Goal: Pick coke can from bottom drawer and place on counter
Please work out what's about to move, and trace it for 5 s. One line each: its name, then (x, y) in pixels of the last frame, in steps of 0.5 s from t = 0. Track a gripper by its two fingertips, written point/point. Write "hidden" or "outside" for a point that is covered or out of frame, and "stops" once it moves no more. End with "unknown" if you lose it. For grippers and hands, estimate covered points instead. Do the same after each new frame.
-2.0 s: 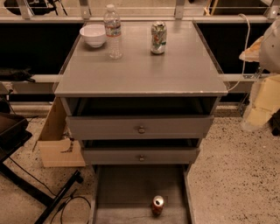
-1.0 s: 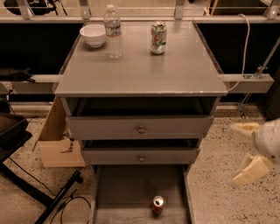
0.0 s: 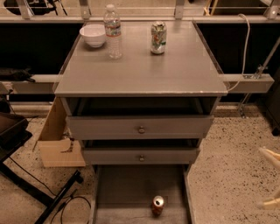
robot gripper: (260, 149)/(258, 206) (250, 151)/(248, 205) (231, 153)/(225, 201) (208, 156)/(195, 196) (194, 161)/(182, 197) (192, 163)/(179, 200) (184, 168)/(174, 206) (174, 175)/(167, 212) (167, 182)/(161, 214) (162, 189)/(157, 213) (157, 197)/(153, 213)

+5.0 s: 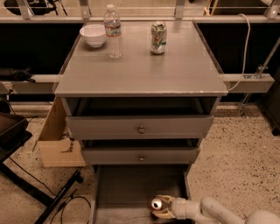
red coke can: (156, 207) (159, 209) (173, 214) (191, 215) (206, 201) (217, 185) (222, 171) (221, 133) (219, 96) (206, 79) (193, 61)
robot gripper: (157, 197)/(153, 213) (159, 198)/(156, 215) (174, 202)/(171, 220) (193, 200)/(191, 220) (210, 184)/(206, 209) (220, 167)/(215, 192) (226, 153)/(220, 176) (224, 115)/(217, 136) (222, 77)/(213, 96) (210, 60)/(200, 76) (197, 44)/(187, 57)

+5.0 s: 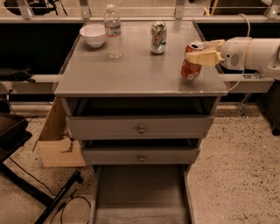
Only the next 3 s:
robot gripper: (197, 44)/(187, 57) (195, 44)/(185, 57) (194, 44)/(183, 56) (197, 43)/(183, 58) (205, 40)/(182, 64) (212, 34)/(189, 62) (241, 14)/(219, 65)

